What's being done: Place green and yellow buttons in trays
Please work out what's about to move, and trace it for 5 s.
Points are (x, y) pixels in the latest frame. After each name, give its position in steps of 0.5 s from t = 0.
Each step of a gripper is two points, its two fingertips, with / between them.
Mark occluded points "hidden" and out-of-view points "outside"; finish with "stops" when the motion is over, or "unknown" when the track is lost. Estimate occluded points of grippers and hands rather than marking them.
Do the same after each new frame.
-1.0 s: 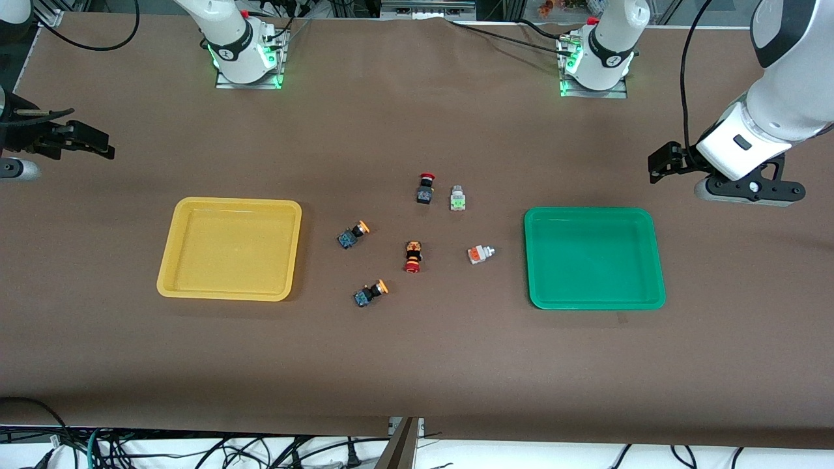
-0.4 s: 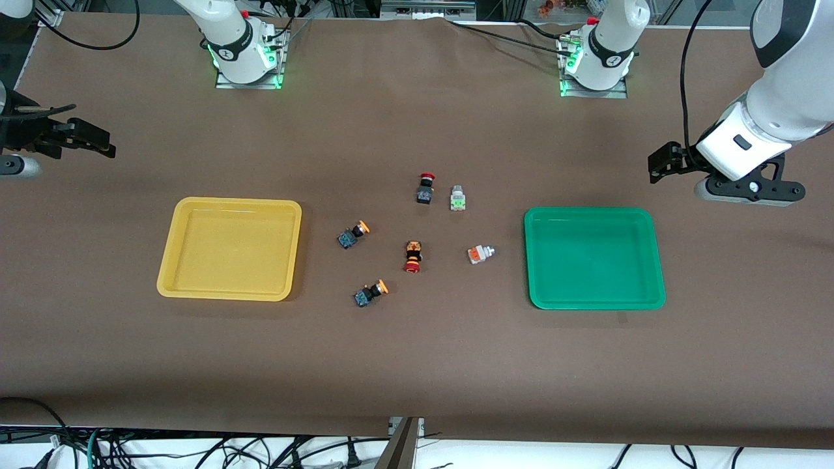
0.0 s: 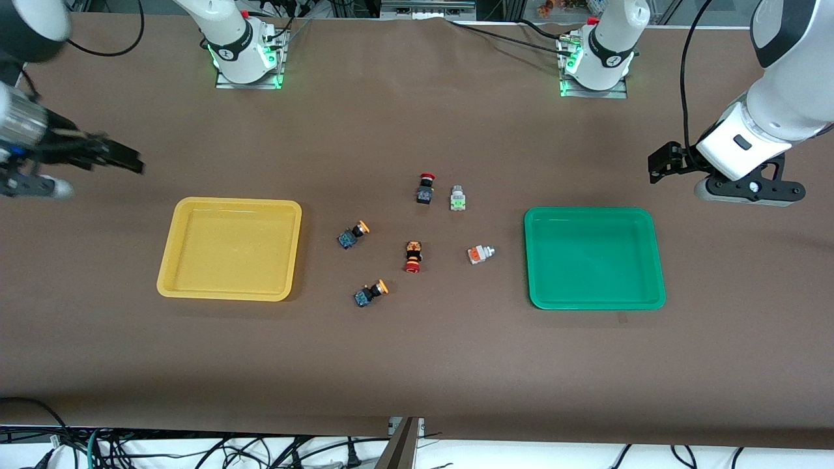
yellow-capped black button: (353, 234) (353, 234) (353, 234) (353, 234) (346, 238) (290, 239) (240, 239) (229, 240) hidden (229, 237) (229, 237)
robot's left gripper: (653, 179)/(703, 183) (652, 179)/(703, 183) (652, 179)/(702, 184) (650, 179)/(700, 183) (649, 179)/(699, 184) (603, 185)/(650, 193) (508, 225)/(548, 226) (461, 256)/(495, 252) (464, 257)/(497, 253) (466, 256)/(490, 252) (499, 251)/(525, 247)
robot's right gripper: (96, 167)/(141, 170) (260, 216)/(294, 234) (331, 218)/(354, 242) (340, 224)/(358, 248) (342, 235)/(352, 245) (285, 239)/(297, 251) (216, 234)/(231, 241) (211, 233)/(231, 241) (232, 244)/(261, 267) (325, 268)/(342, 297) (351, 277)/(366, 305)

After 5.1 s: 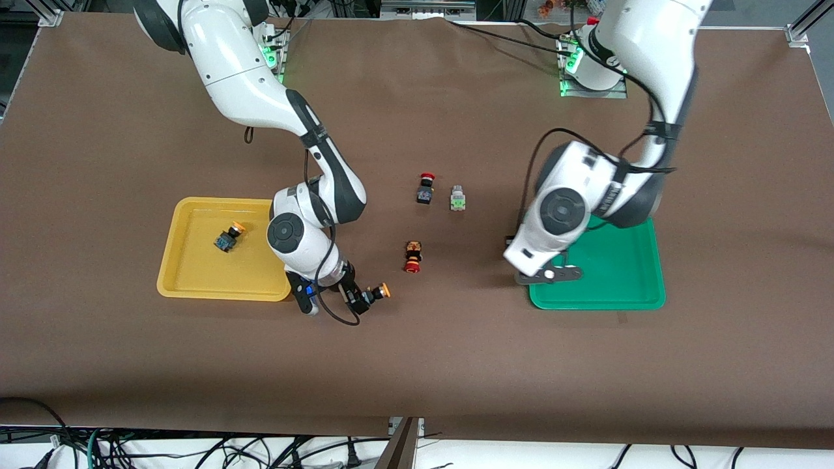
yellow-capped black button: (374, 294) (373, 292) (371, 289) (344, 275) (274, 252) (260, 239) stops
white and green button: (457, 198) (457, 198) (457, 198) hidden hidden hidden hidden hidden (607, 270) stops
robot's left gripper: (520, 248)/(546, 246) (562, 246)/(593, 244) (519, 234)/(555, 224) (450, 200)/(483, 194) (442, 198)/(474, 195) (449, 202)/(464, 201) (503, 214)/(518, 215) (602, 248)/(619, 254) (607, 254)/(643, 267) (655, 200)/(707, 212) (672, 184)/(725, 188)
robot's right gripper: (352, 278)/(366, 306) (353, 281)/(367, 310) (363, 284)/(375, 308) (332, 278)/(342, 290) (265, 252)/(278, 262) (250, 237)/(265, 245) (231, 239)/(262, 257) (138, 223)/(176, 243) (68, 174)/(115, 191) (93, 180)/(138, 178) (83, 179)/(129, 174)

